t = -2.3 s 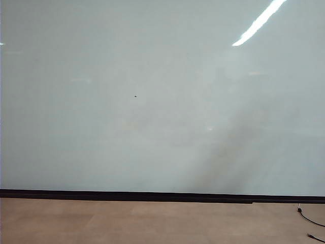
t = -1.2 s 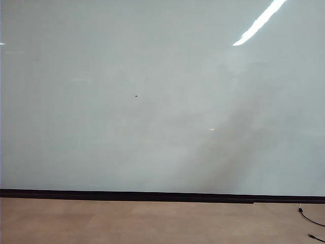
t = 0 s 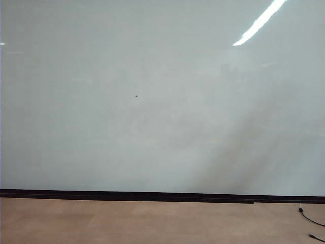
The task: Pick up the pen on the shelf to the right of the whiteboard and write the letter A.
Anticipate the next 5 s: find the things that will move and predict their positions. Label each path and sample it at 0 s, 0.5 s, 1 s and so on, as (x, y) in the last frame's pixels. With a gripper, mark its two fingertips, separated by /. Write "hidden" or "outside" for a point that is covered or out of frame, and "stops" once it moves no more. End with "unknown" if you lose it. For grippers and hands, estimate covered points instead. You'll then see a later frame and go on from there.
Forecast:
robot's right gripper: outside outside outside outside outside/(242, 14) outside outside outside outside outside outside

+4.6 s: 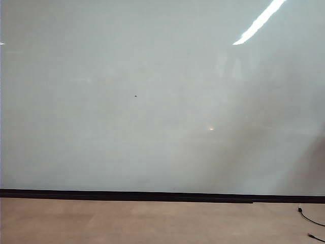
black and white marker pen: hidden hidden hidden hidden hidden hidden hidden (302, 65) (235, 65) (187, 70) (168, 71)
robot's right gripper: outside outside outside outside outside outside outside (311, 58)/(315, 57) (235, 50)/(238, 50) (183, 65)/(186, 64) (166, 64)/(169, 63)

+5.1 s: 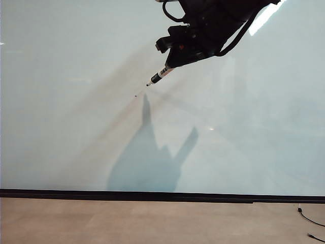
black and white marker pen: (166, 71) (168, 73) (172, 73) (177, 57) (183, 40) (189, 23) (187, 12) (194, 23) (190, 36) stops
robot's right gripper: (166, 65)/(169, 64) (168, 66)/(171, 65) (172, 67)/(175, 66) (177, 52)/(180, 51) (188, 29)/(190, 28) (191, 14)/(194, 13) (185, 8)/(188, 7) (195, 22)/(198, 24) (193, 29)/(196, 31) (195, 27)/(198, 29) (193, 30)/(196, 31)

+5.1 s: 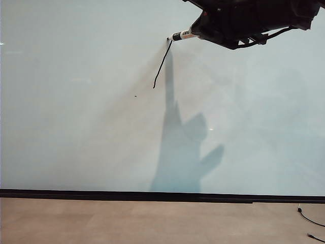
black and white marker pen: (187, 34) (192, 39) (195, 47) (197, 56) (205, 66) (214, 74) (211, 78) (185, 65) (175, 58) (178, 54) (183, 53)
robot's right gripper: (193, 31)/(196, 32) (197, 36)/(200, 38) (199, 42)/(202, 43) (201, 52)/(204, 53) (213, 65)/(217, 66) (215, 68)/(218, 69) (216, 74)/(219, 75) (181, 52)/(185, 53) (177, 54)/(181, 54) (181, 48)/(184, 49) (184, 50)/(187, 50)

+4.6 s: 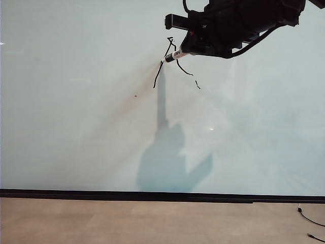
black and white marker pen: (179, 54) (185, 52) (191, 49) (212, 43) (267, 45) (308, 58) (321, 77) hidden hidden hidden hidden
robot's right gripper: (181, 48)/(185, 49) (185, 50)/(189, 50) (196, 44)/(199, 44) (207, 21)/(211, 22) (284, 34)/(288, 34) outside outside outside outside outside outside

